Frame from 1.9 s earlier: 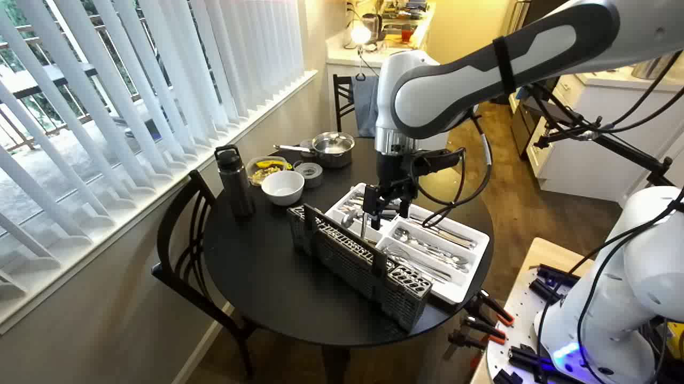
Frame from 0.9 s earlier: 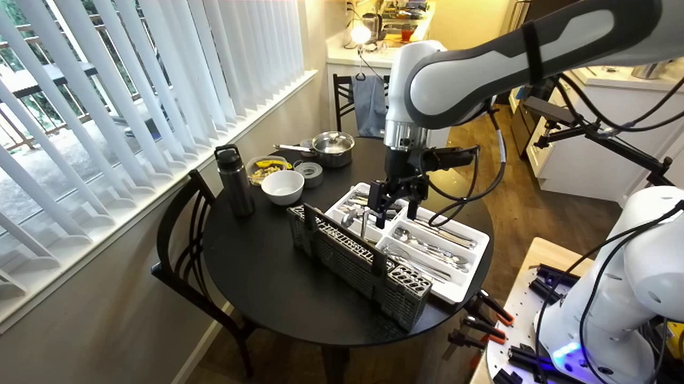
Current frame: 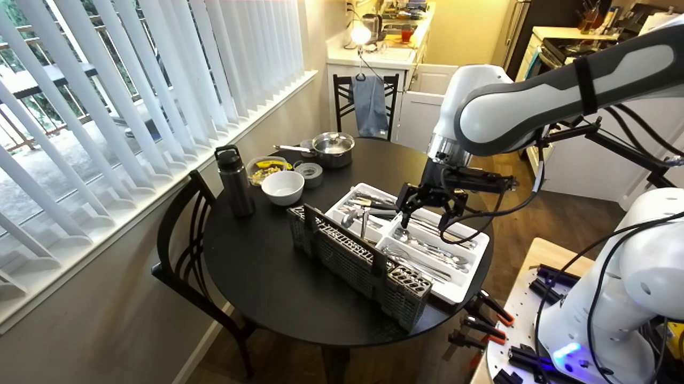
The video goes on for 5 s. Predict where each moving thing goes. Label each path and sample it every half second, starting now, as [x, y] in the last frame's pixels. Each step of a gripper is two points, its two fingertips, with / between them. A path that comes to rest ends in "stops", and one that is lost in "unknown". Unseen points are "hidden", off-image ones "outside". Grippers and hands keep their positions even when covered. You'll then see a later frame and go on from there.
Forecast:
silver fork: [383, 267] [383, 267] [383, 267] [383, 267] [383, 267] [383, 267] [383, 267] [383, 267] [383, 267] [386, 252] [390, 236]
gripper: [440, 230]/[406, 227] [438, 229]/[404, 220] [437, 230]/[403, 220] [423, 242]/[391, 224] [412, 254]/[388, 232] [405, 259]/[383, 237] [399, 258]/[380, 241] [392, 254]/[384, 247] [386, 244]/[386, 243] [389, 227]/[388, 226] [392, 209]/[392, 208]

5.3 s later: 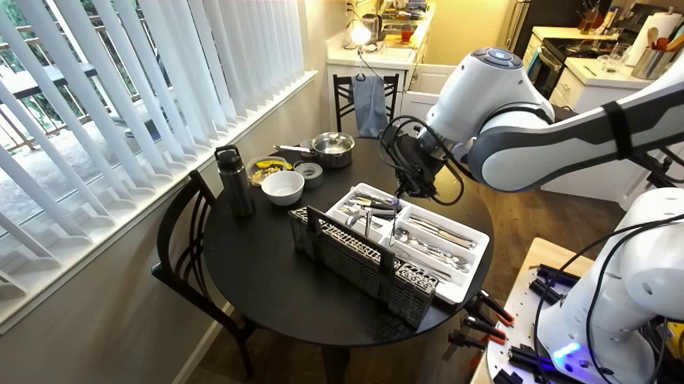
silver fork: [393, 225] [418, 231] [447, 256] [451, 253] [440, 257] [426, 263] stops
gripper: [400, 196]/[399, 195] [420, 195]/[419, 194] [438, 224]/[437, 224] [441, 224]/[440, 223] [428, 229]/[427, 229] [426, 232]/[412, 225] [423, 218]/[400, 200] [406, 208]/[388, 184] [394, 214]/[375, 191] [401, 215]/[377, 197] [392, 211]/[369, 195]

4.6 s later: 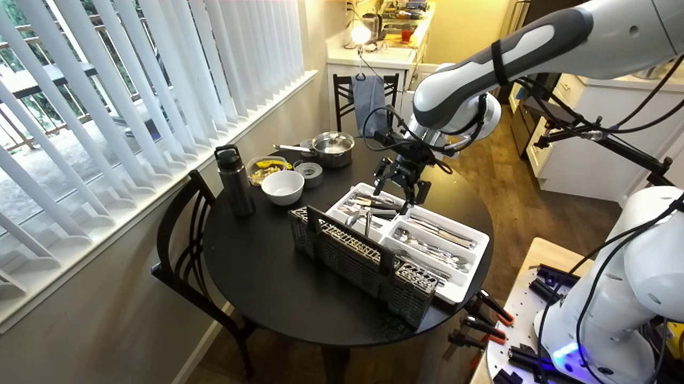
silver table knife: [366, 245] [366, 245] [366, 245] [366, 245] [368, 245] [372, 243] [375, 233] [378, 221] [387, 202] [423, 209] [454, 222]
gripper: [401, 214]/[377, 197] [390, 210]/[366, 195] [380, 218]/[354, 206] [385, 228]/[358, 220] [381, 228]/[367, 224] [376, 222]/[373, 221] [378, 210]/[376, 209] [383, 201]/[381, 199] [395, 180]/[393, 178] [429, 180]/[426, 179] [451, 199]/[448, 199]

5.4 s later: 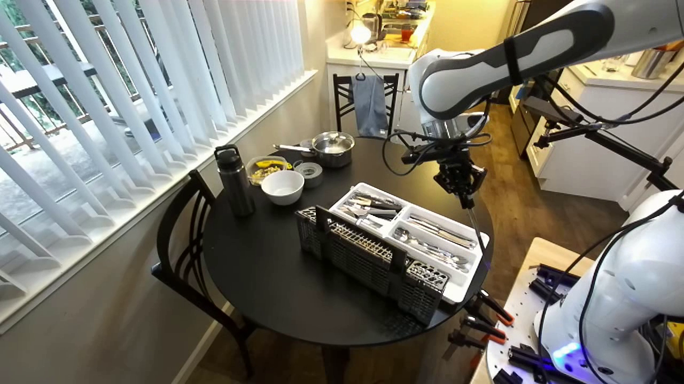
silver table knife: [478, 234] [507, 214] [509, 211] [504, 208] [490, 201] [476, 187] [465, 194] [456, 201] [450, 205] [447, 208] [447, 213]
gripper: [470, 207]/[468, 207] [495, 190]/[493, 190] [496, 187]/[493, 187] [494, 185]/[492, 185] [478, 178]/[476, 178] [464, 167]/[463, 167] [455, 174]/[453, 174] [445, 180]/[444, 180] [437, 185]/[436, 185] [434, 187]/[433, 187] [433, 193]/[432, 193]

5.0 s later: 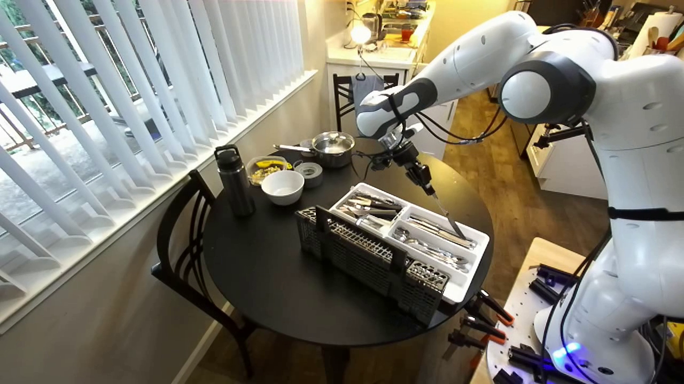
silver table knife: [447, 213] [444, 222] [440, 230] stops
gripper: [433, 193]/[432, 193] [436, 192]/[430, 193] [437, 183]/[426, 185] [430, 168]/[420, 165] [420, 170]/[416, 157] [420, 171]/[417, 156] [411, 160]/[413, 143] [401, 152]/[397, 131] [366, 160]/[353, 136] [348, 183]/[333, 156] [368, 226]/[349, 200]

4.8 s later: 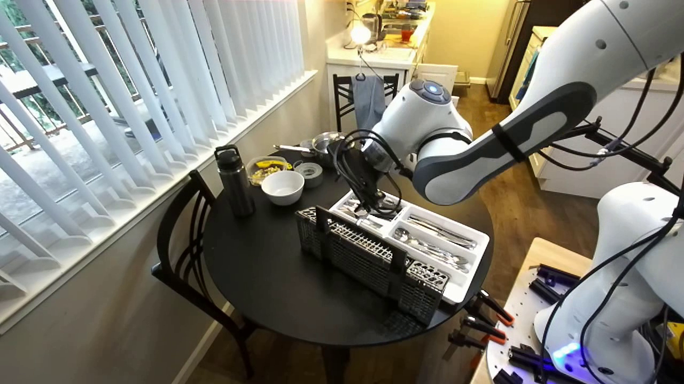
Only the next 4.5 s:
gripper: [356, 208]/[339, 181] [393, 216]/[373, 193] [404, 209]/[383, 187] [395, 201]/[374, 179] [374, 204]/[353, 182] [365, 233]/[343, 211] [374, 230]/[353, 209] [379, 228]/[357, 207] [373, 221]/[351, 201] [361, 223]/[345, 208]

